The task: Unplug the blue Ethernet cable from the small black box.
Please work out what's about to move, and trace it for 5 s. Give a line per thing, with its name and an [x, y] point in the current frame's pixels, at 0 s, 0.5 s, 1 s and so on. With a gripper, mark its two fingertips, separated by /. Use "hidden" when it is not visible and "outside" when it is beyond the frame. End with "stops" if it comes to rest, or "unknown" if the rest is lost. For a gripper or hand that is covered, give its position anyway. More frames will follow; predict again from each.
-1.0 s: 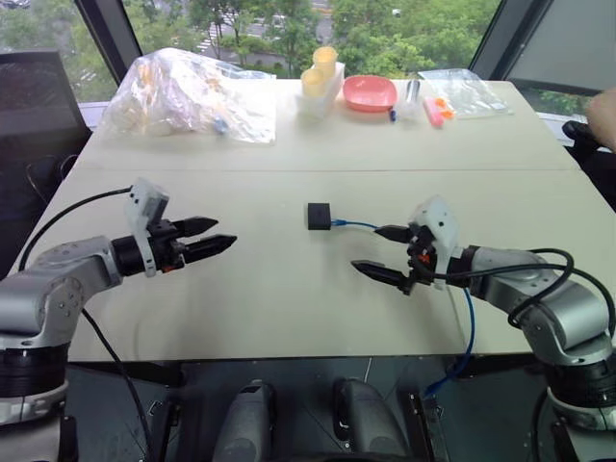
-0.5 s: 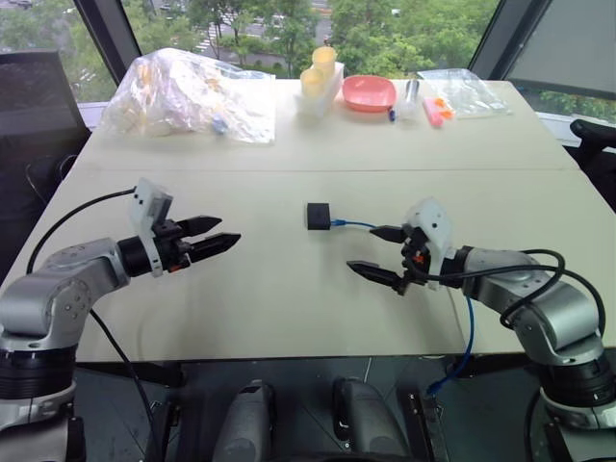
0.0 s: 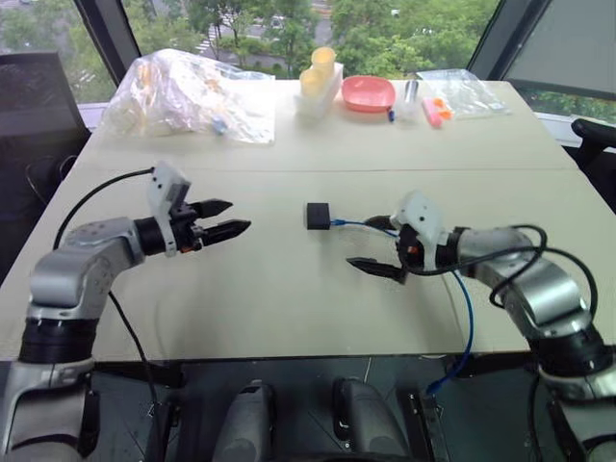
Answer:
small black box: [319, 217] [315, 217] [308, 218] [302, 215] [307, 188] [312, 161] [309, 151] [309, 153] [294, 147] [279, 131] [282, 142]
blue Ethernet cable: [459, 279] [455, 278] [445, 275] [438, 270] [438, 258] [438, 245] [437, 242] [438, 243] [410, 245] [410, 226] [418, 231]
left gripper: [233, 204]/[251, 222] [241, 196]/[252, 221] [234, 205]/[249, 228] [239, 205]/[256, 227] [262, 179]/[277, 199] [285, 153]/[298, 170] [299, 131]/[312, 145] [306, 143]/[307, 149] [291, 139]/[292, 143] [278, 128]/[280, 127] [282, 139]/[285, 137]
right gripper: [363, 222]/[346, 260] [323, 194]/[313, 227] [320, 213]/[315, 230] [318, 220]/[316, 226] [324, 197]/[323, 197] [330, 174]/[329, 168] [327, 167]/[327, 158] [326, 167]/[326, 159] [325, 195]/[358, 152] [330, 180]/[305, 178] [312, 149]/[302, 145]

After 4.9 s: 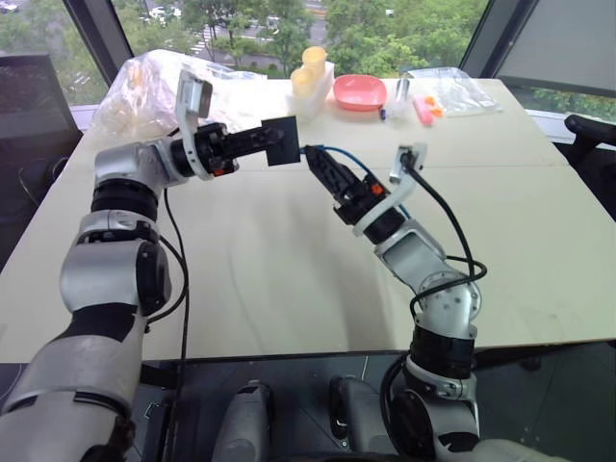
small black box: [281, 141] [284, 147] [283, 143] [285, 142] [289, 161] [297, 162] [306, 157] [305, 165] [305, 181] [293, 189] [287, 191]
blue Ethernet cable: [416, 231] [423, 231] [421, 225] [419, 222] [465, 237] [501, 247] [510, 214] [536, 145] [523, 219] [486, 253] [469, 261]
left gripper: [281, 138]/[284, 135] [285, 142]/[287, 141] [283, 137]/[286, 136] [285, 137]/[287, 135] [288, 155]/[290, 158] [294, 156]/[297, 163] [301, 151]/[307, 159] [300, 159]/[306, 167] [300, 174]/[306, 182] [289, 183]/[295, 191] [283, 186]/[289, 193]
right gripper: [316, 149]/[306, 145] [301, 148]/[292, 142] [304, 145]/[298, 140] [320, 145]/[316, 139] [370, 145]/[368, 139] [409, 160]/[408, 156] [416, 152]/[414, 155] [404, 97]/[402, 102] [390, 191]/[387, 196] [355, 199]/[349, 202] [375, 217]/[371, 213]

